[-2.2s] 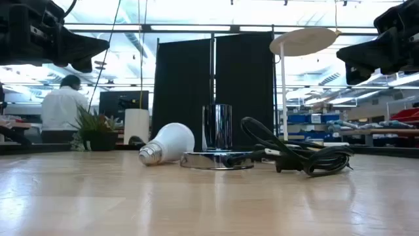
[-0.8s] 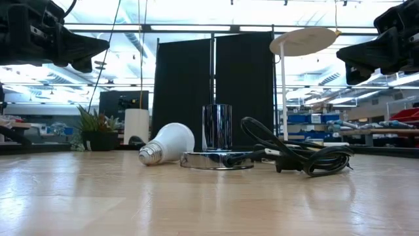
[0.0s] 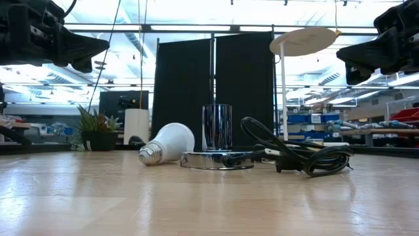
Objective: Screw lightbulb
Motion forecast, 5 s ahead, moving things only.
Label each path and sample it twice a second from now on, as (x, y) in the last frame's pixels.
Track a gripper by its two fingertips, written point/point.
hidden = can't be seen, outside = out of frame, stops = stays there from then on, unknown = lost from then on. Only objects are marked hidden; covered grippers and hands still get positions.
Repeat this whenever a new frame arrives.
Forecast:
robot's left gripper: (109, 49)/(109, 49) (111, 51)/(111, 51) (106, 20)/(105, 18) (104, 14)/(103, 12) (109, 25)/(109, 24) (134, 34)/(134, 33) (152, 63)/(151, 58) (131, 100)/(132, 91) (141, 132)/(144, 125) (155, 147)/(160, 144) (159, 152)/(165, 148)
robot's right gripper: (339, 52)/(336, 54) (339, 52)/(336, 54) (334, 43)/(332, 44) (338, 26)/(335, 28) (348, 2)/(344, 6) outside outside/(295, 13) (293, 33)/(280, 46) (282, 56)/(274, 62) (281, 54)/(272, 60) (280, 53)/(272, 59)

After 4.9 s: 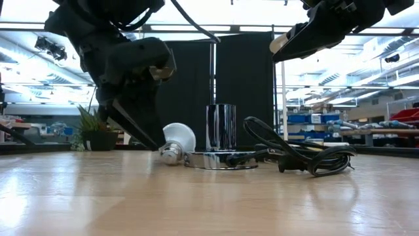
white light bulb: (176, 143) (183, 143) (189, 143) (193, 143) (196, 142) stops
robot's left gripper: (159, 153)/(165, 149) (169, 145)/(179, 139) (172, 145)/(180, 143) (163, 145)/(167, 146) (196, 120)/(200, 123) (197, 101)/(204, 100) (179, 119)/(188, 117) (184, 129)/(194, 127) (192, 129)/(200, 126) (182, 133)/(193, 131) (174, 156)/(193, 160)
robot's right gripper: (281, 53)/(272, 59) (279, 51)/(271, 57) (276, 47)/(268, 53) (271, 58)/(264, 63) (269, 61)/(263, 65) (272, 66)/(265, 70) stops

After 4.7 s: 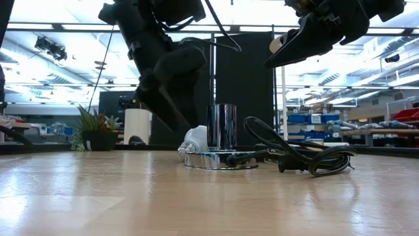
white light bulb: (198, 142) (201, 142) (199, 142) (201, 142) (201, 130) (203, 110) (215, 69) (227, 28) (231, 8) (230, 3) (232, 2)
robot's left gripper: (178, 135)/(197, 133) (170, 157)/(184, 164) (176, 147)/(182, 159) (186, 153)/(192, 163) (188, 157)/(190, 162) (191, 116)/(194, 119) (208, 64)/(209, 58) (219, 44)/(219, 31) (220, 39)/(221, 24) (223, 28)/(221, 9) (223, 31)/(222, 10)
robot's right gripper: (271, 62)/(264, 66) (272, 62)/(264, 66) (272, 62)/(264, 66) (272, 62)/(264, 66) (271, 60)/(263, 64) (275, 44)/(265, 49) (288, 4)/(261, 8) (260, 0)/outside (235, 20)/(212, 5) (231, 11)/(211, 0) (230, 8)/outside

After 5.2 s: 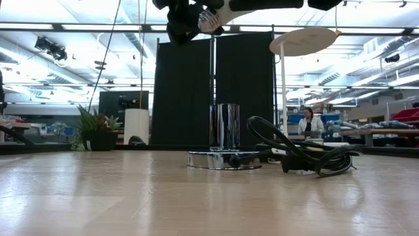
white light bulb: (234, 3) (240, 10) (247, 19) (252, 27) (242, 38) (237, 61) (237, 63) (237, 65) (235, 67) (229, 69) (226, 71)
bundled black power cord: (305, 151) (305, 151) (305, 151) (305, 151) (305, 151) (305, 151) (306, 151) (308, 151) (310, 151) (314, 151) (315, 151)
robot's left gripper: (222, 38)/(222, 15) (186, 67)/(183, 54) (190, 92)/(192, 85) (196, 116)/(204, 111) (207, 133)/(217, 132) (213, 129)/(225, 131) (222, 128)/(234, 130) (223, 128)/(234, 130) (226, 121)/(238, 121) (228, 116)/(240, 116) (227, 120)/(239, 119)
robot's right gripper: (231, 6)/outside (244, 27)/(224, 23) (244, 29)/(232, 34) (243, 34)/(232, 42) (231, 45)/(222, 53) (232, 70)/(220, 76) (232, 74)/(222, 80) (231, 75)/(222, 82) (233, 75)/(223, 82) (227, 78)/(215, 85) (219, 82)/(207, 86)

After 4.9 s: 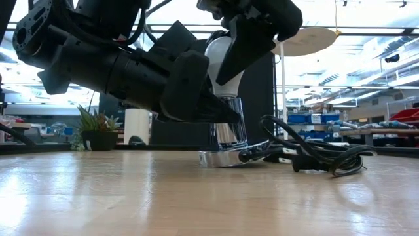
white light bulb: (226, 70) (230, 74) (229, 69) (227, 73) (226, 75) (228, 76) (230, 76) (231, 76) (233, 75) (235, 74) (238, 71)
chrome lamp base: (231, 135) (228, 138) (229, 136) (228, 138) (227, 139) (228, 140) (229, 141) (230, 141) (232, 141) (234, 141) (240, 141)
robot's left gripper: (227, 120)/(239, 120) (225, 122)/(237, 122) (226, 122)/(238, 122) (225, 125)/(237, 125) (225, 125)/(237, 125) (225, 126)/(237, 126) (226, 131)/(237, 131) (228, 134)/(238, 135) (230, 135)/(239, 136) (232, 137)/(241, 137) (222, 155)/(227, 158)
robot's right gripper: (219, 82)/(207, 86) (230, 88)/(216, 91) (224, 82)/(212, 89) (219, 84)/(210, 89) (218, 84)/(211, 89) (223, 85)/(211, 88) (235, 73)/(213, 75) (239, 76)/(214, 79) (248, 92)/(211, 90) (250, 95)/(209, 90) (256, 93)/(213, 88)

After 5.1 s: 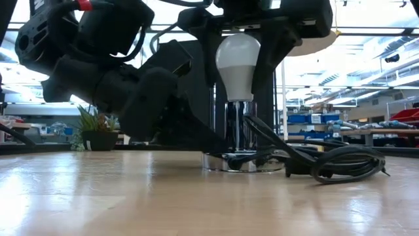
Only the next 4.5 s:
robot's left gripper: (223, 152)/(228, 154) (227, 141)/(233, 142) (204, 120)/(209, 120) (214, 121)/(222, 120) (229, 129)/(241, 129) (236, 124)/(249, 122) (246, 131)/(256, 132) stops
robot's right gripper: (254, 92)/(211, 87) (252, 92)/(210, 87) (245, 79)/(204, 74) (248, 79)/(207, 74) (254, 79)/(211, 77) (252, 81)/(211, 79) (253, 81)/(213, 79) (259, 82)/(216, 80) (261, 82)/(216, 79) (256, 81)/(216, 78)

